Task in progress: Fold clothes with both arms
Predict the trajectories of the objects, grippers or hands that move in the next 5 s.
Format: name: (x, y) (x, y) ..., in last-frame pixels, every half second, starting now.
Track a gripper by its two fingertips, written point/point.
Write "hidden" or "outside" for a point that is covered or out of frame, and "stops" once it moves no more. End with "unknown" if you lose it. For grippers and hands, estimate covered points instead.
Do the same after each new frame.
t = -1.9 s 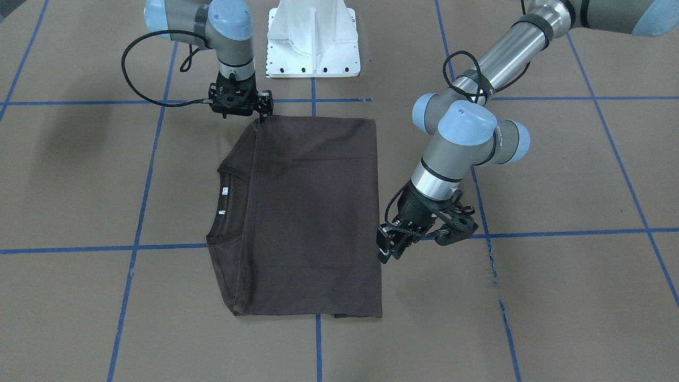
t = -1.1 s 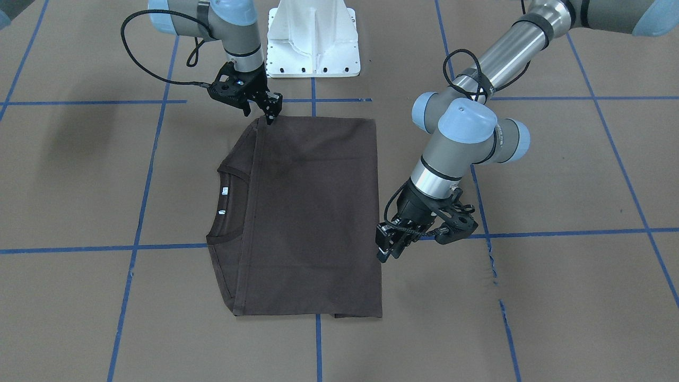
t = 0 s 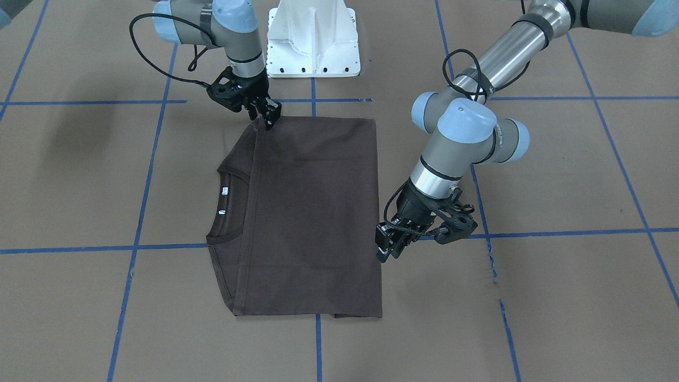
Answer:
dark brown t-shirt: (303, 220) (303, 219) (303, 218) (302, 215) (301, 214) (301, 213) (300, 212) (301, 207) stops
robot's left gripper: (392, 257)/(380, 261) (392, 257)/(380, 261) (388, 251)/(376, 255) (382, 182)/(369, 185) (368, 126)/(357, 130) (370, 121)/(359, 125) (369, 120)/(359, 124) (362, 118)/(362, 118) (357, 84)/(357, 84) (359, 81)/(359, 81) (369, 127)/(369, 127)
robot's right gripper: (270, 128)/(255, 119) (263, 123)/(262, 123) (264, 121)/(263, 120) (260, 114)/(259, 114) (257, 114)/(256, 114) (257, 114)/(256, 113) (258, 114)/(257, 113) (258, 113)/(257, 112) (255, 96)/(254, 96) (249, 97)/(248, 97) (249, 140)/(248, 139)

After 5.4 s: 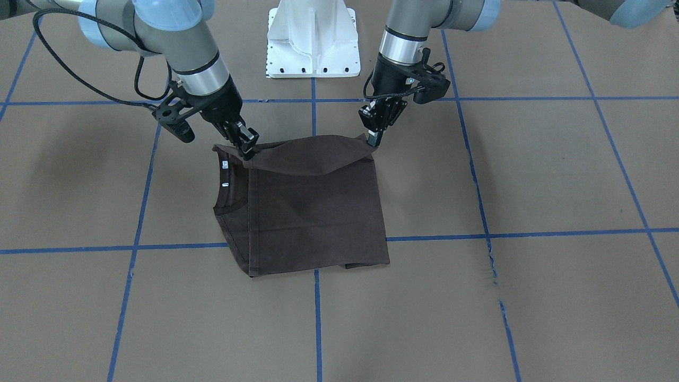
dark brown t-shirt: (303, 206) (302, 211) (301, 216) stops
robot's left gripper: (377, 160)/(377, 160) (388, 219)/(387, 220) (412, 258)/(397, 264) (448, 219)/(413, 222) (582, 215)/(538, 205) outside outside outside outside outside outside
robot's right gripper: (249, 168)/(248, 167) (254, 217)/(253, 216) (246, 284)/(232, 275) (189, 285)/(156, 269) (44, 274)/(5, 268) outside outside outside outside stops

